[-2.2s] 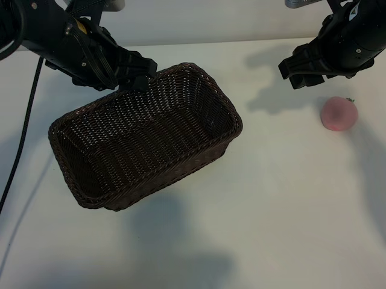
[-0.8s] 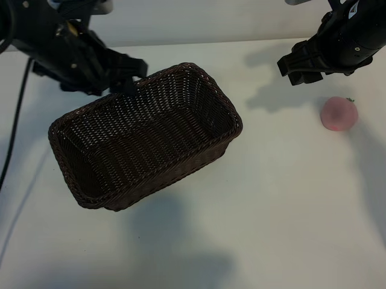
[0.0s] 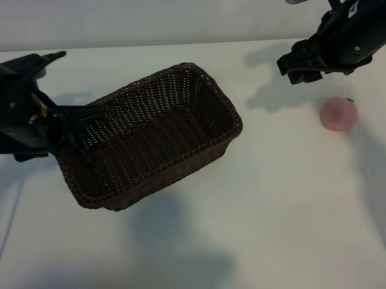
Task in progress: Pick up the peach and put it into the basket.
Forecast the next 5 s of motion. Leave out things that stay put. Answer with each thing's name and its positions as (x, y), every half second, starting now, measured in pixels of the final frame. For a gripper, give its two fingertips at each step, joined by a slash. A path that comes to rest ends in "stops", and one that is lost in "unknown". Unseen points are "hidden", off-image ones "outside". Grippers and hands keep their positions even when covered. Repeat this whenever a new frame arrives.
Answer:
dark brown wicker basket: (145, 137) (145, 137) (145, 137) (153, 134) (159, 130) (160, 124) (177, 109) (193, 93) (207, 90) (217, 98) (219, 98)
left gripper: (19, 160)/(90, 131) (36, 175)/(117, 146) (48, 187)/(116, 157) (62, 181)/(101, 163) (74, 169)/(89, 163) (67, 156)/(78, 152) (82, 134)/(93, 130) (99, 110)/(109, 107) (115, 103)/(126, 100) (130, 108)/(141, 105) (125, 109)/(151, 104)

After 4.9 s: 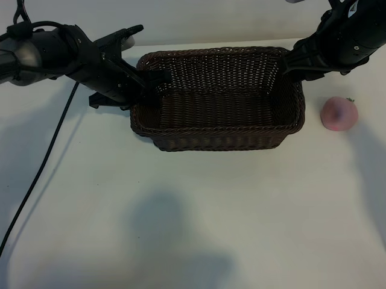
left gripper: (130, 108)/(143, 105) (106, 96)/(159, 87) outside outside outside outside outside outside outside outside outside
right gripper: (297, 81)/(311, 79) (297, 81)/(311, 79) (297, 82)/(312, 80) (298, 82)/(312, 81) (298, 83)/(312, 81) (299, 85)/(314, 84) (298, 86)/(313, 84) (297, 86)/(311, 84) (297, 86)/(311, 84) (306, 85)/(320, 82) (331, 82)/(346, 79)

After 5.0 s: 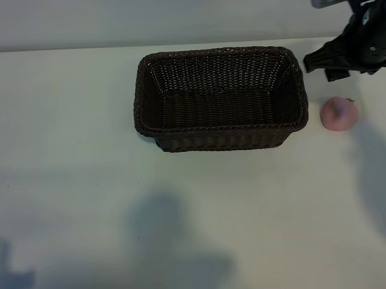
pink peach: (339, 114) (339, 114) (341, 114) (343, 113) (342, 86) (329, 60) (286, 78) (244, 95) (218, 117) (218, 114) (218, 114)
right gripper: (330, 81)/(344, 78) (333, 100)/(365, 95) (327, 115)/(356, 110) (343, 115)/(350, 109) (345, 84)/(351, 77) (332, 58)/(340, 51) (287, 77)/(296, 71) (243, 96)/(251, 91) (214, 99)/(231, 93) (208, 78)/(228, 73) outside

